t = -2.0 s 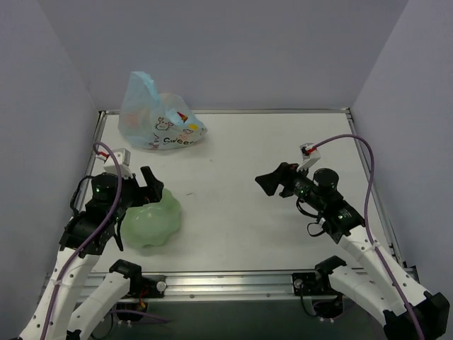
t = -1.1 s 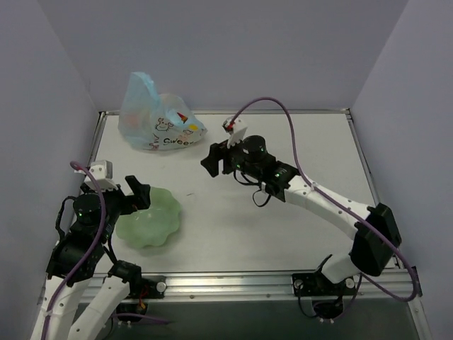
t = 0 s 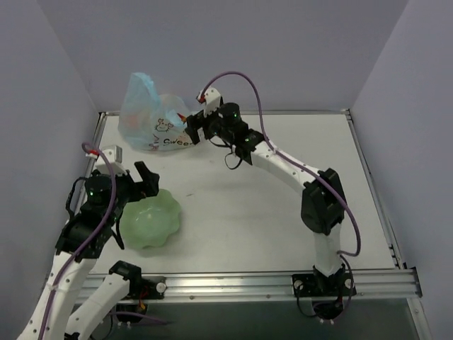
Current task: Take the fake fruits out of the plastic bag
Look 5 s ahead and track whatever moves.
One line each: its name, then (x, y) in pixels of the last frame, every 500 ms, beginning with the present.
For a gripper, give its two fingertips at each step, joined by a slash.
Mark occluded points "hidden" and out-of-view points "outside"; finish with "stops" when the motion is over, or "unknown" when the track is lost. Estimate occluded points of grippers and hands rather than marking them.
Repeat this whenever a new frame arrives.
light blue plastic bag: (157, 119) (157, 119) (163, 130) (166, 137) (168, 147) (170, 149) (169, 149) (168, 150) (166, 151) (166, 149) (166, 154)
yellow banana bunch: hidden (171, 118) (165, 129) (165, 133) (160, 141) (158, 144) (160, 146) (161, 148) (161, 148) (160, 140) (158, 148)
yellow mango: hidden (185, 132) (176, 146) (175, 146) hidden hidden (180, 164) (178, 165) (177, 165) hidden (180, 167)
red apple: (182, 118) hidden hidden (183, 144) (187, 152) (188, 155) (189, 155) hidden hidden (190, 152) hidden
orange fruit: (134, 120) hidden hidden hidden hidden hidden (144, 140) (143, 140) (142, 139) (145, 139) (145, 144)
pink-orange peach: hidden hidden (175, 111) hidden hidden hidden hidden hidden hidden (176, 140) (181, 133)
robot's left gripper: (135, 176)/(160, 173) (145, 151)/(167, 141) (140, 118)/(162, 109) (153, 111)/(153, 111) (134, 136)/(152, 129) (148, 108)/(153, 106) (149, 137)/(150, 136) (142, 142)/(142, 142) (143, 141)/(143, 141) (141, 135)/(141, 135) (124, 150)/(142, 142)
robot's right gripper: (186, 128)/(204, 116) (184, 126)/(187, 123) (187, 145)/(187, 145) (187, 135)/(187, 135) (203, 151)/(203, 151) (207, 147)/(207, 147) (203, 155)/(203, 155) (187, 151)/(210, 140) (184, 151)/(184, 151) (209, 147)/(209, 147) (203, 159)/(203, 159)

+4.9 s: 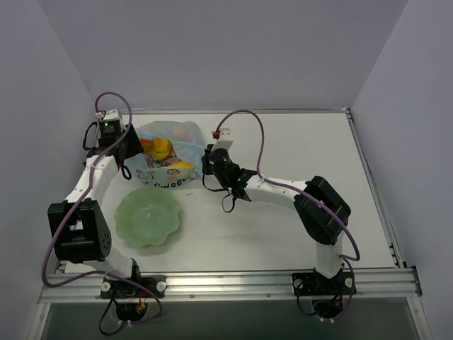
light blue plastic bag: (166, 154) (165, 154) (161, 153) (159, 152) (159, 152) (159, 151) (157, 150) (158, 147) (151, 155) (154, 154) (157, 142)
yellow banana bunch: (158, 148) (158, 150) (160, 150) (160, 149) (159, 148) (159, 148) (159, 150) (163, 147) (157, 169) (165, 142) (160, 106)
yellow mango: (180, 167) (180, 168) (180, 168) (180, 168) (180, 168) (180, 167) (178, 166) (174, 162) hidden hidden (161, 179)
orange fruit: (146, 144) (141, 144) hidden hidden hidden (149, 140) (148, 136) (153, 141) (144, 165) hidden hidden
pink-orange peach: (181, 132) (181, 133) (182, 133) (182, 133) (182, 132) (182, 132) (177, 131) (170, 139) (159, 155) (149, 163) hidden
robot's left gripper: (131, 148)/(141, 144) (127, 159)/(146, 152) (164, 160)/(167, 160) (150, 155)/(162, 149) (142, 158)/(155, 149) (144, 148)/(155, 142) (144, 141)/(146, 140) (142, 137)/(145, 136) (130, 157)/(133, 156) (145, 135)/(147, 135) (153, 96)/(155, 95)
robot's right gripper: (203, 158)/(203, 158) (205, 163)/(205, 163) (206, 161)/(206, 161) (205, 159)/(205, 159) (201, 162)/(201, 162) (198, 161)/(198, 161) (196, 156)/(196, 156) (197, 142)/(197, 142) (197, 142)/(197, 142) (200, 142)/(200, 142) (200, 128)/(200, 128)

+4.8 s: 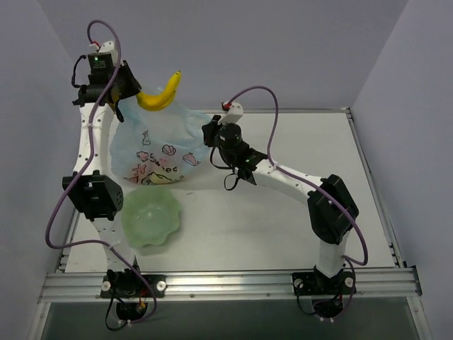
light blue plastic bag: (157, 142) (156, 144) (154, 146) (153, 147) (155, 147) (162, 145) (171, 127) (167, 129) (161, 142) (164, 148) (167, 156)
yellow banana bunch: (159, 95) (162, 128) (162, 165) (154, 214) (151, 217) stops
yellow mango: (159, 178) (166, 181) (172, 183) hidden hidden (167, 176) (168, 160) (172, 150) (175, 153) (175, 154) (175, 158)
red apple: hidden hidden hidden (178, 156) (179, 155) hidden (193, 144) (189, 152) (186, 157) (187, 157) (191, 154)
orange fruit: hidden hidden hidden hidden (144, 172) (144, 175) hidden (163, 139) stops
pink-orange peach: hidden hidden hidden (157, 159) (158, 159) hidden (186, 133) hidden hidden hidden (192, 137)
robot's left gripper: (140, 86)/(142, 86) (168, 116)/(169, 115) (136, 167)/(138, 167) (134, 217)/(136, 216) (125, 223)/(142, 207) (129, 175)/(148, 162) (152, 121)/(152, 121) (135, 149)/(135, 149) (134, 161)/(134, 160) (163, 146)/(163, 146) (156, 174)/(156, 174)
robot's right gripper: (202, 127)/(202, 127) (198, 139)/(198, 139) (201, 136)/(201, 136) (207, 134)/(207, 134) (210, 134)/(210, 134) (209, 135)/(209, 135) (208, 137)/(208, 137) (207, 141)/(207, 141) (207, 149)/(207, 149) (210, 158)/(210, 158) (213, 163)/(213, 163)

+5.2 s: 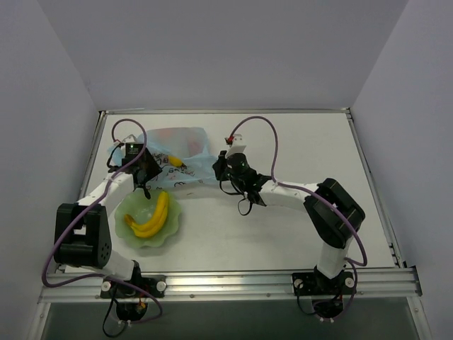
light blue plastic bag: (169, 157) (173, 157) (175, 157) (172, 152) (168, 147) (166, 147) (163, 147) (170, 154) (170, 153) (174, 151) (175, 153)
yellow mango: (175, 160) (176, 159) (177, 160) (176, 157) (172, 157) (155, 178) (142, 203) (145, 206) stops
red apple: (194, 147) (183, 151) (184, 154) (185, 154) (185, 154) (186, 153) (187, 152) (188, 153) (189, 153) (193, 152) (194, 151)
robot's left gripper: (154, 172)/(160, 168) (173, 154)/(183, 149) (173, 159)/(184, 154) (173, 154)/(182, 151) (172, 164)/(182, 162) (144, 189)/(155, 186) (135, 204)/(149, 196) (158, 169)/(168, 166) (181, 158)/(184, 157) (185, 148)/(203, 145) (190, 149)/(206, 147)
robot's right gripper: (214, 166)/(214, 166) (215, 166)/(215, 166) (213, 167)/(213, 167) (211, 162)/(211, 162) (207, 145)/(207, 145) (210, 147)/(210, 147) (212, 148)/(212, 148) (216, 158)/(216, 158) (215, 158)/(215, 158) (211, 151)/(211, 151) (210, 155)/(210, 155)

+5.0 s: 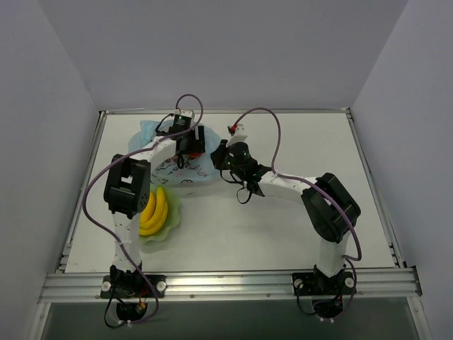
light blue plastic bag: (176, 153) (173, 154) (176, 150) (173, 149) (171, 151) (171, 151) (171, 150) (173, 148) (175, 146) (175, 141) (176, 140)
red apple: (195, 151) (191, 152) (190, 148) (145, 186) (131, 201) hidden (130, 208) (130, 208) hidden (126, 206) hidden
orange fruit: hidden hidden hidden (163, 139) (163, 140) (163, 140) hidden hidden hidden (166, 128) (168, 129)
pink-orange peach: hidden hidden hidden (182, 140) (182, 140) (182, 140) (183, 140) hidden hidden hidden (190, 131)
robot's left gripper: (190, 149)/(206, 148) (187, 152)/(202, 150) (183, 151)/(199, 150) (138, 195)/(156, 188) (126, 206)/(142, 195) (126, 206)/(146, 193) (169, 165)/(181, 161) (177, 157)/(193, 152) (179, 142)/(199, 136) (184, 135)/(199, 131) (188, 138)/(191, 137)
robot's right gripper: (210, 155)/(210, 155) (209, 153)/(209, 153) (210, 146)/(210, 146) (214, 146)/(214, 146) (214, 150)/(214, 150) (214, 151)/(214, 151) (215, 151)/(215, 151) (212, 145)/(212, 145) (208, 146)/(208, 146) stops

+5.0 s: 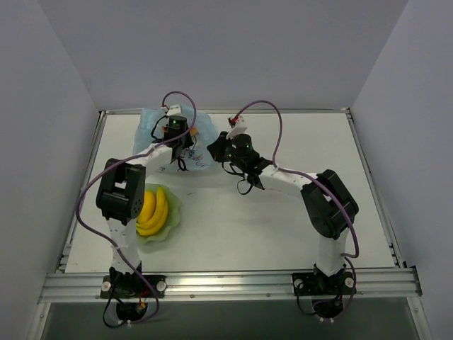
light blue plastic bag: (176, 140) (176, 140) (179, 136) (183, 140) (186, 147) (188, 150) (190, 151) (192, 151) (190, 152) (191, 155) (191, 157)
orange fruit: (168, 129) (168, 126) hidden hidden (190, 141) (190, 141) (189, 141) (189, 141) (190, 144) (190, 144) hidden
pink-orange peach: (190, 131) hidden hidden hidden (199, 142) (198, 140) (198, 141) (198, 144) (197, 152) (194, 157) (195, 153)
robot's left gripper: (188, 137)/(191, 136) (185, 130)/(203, 126) (186, 122)/(205, 118) (171, 120)/(188, 114) (171, 145)/(188, 138) (171, 147)/(188, 140) (176, 148)/(192, 141) (178, 148)/(194, 141) (176, 157)/(187, 152) (185, 154)/(203, 147) (196, 156)/(213, 149)
robot's right gripper: (208, 147)/(208, 147) (208, 147)/(208, 147) (207, 146)/(207, 146) (214, 149)/(214, 149) (223, 158)/(237, 157) (216, 129)/(234, 125) (216, 129)/(232, 135) (213, 128)/(213, 128) (211, 121)/(211, 121) (208, 128)/(208, 128) (207, 130)/(207, 130)

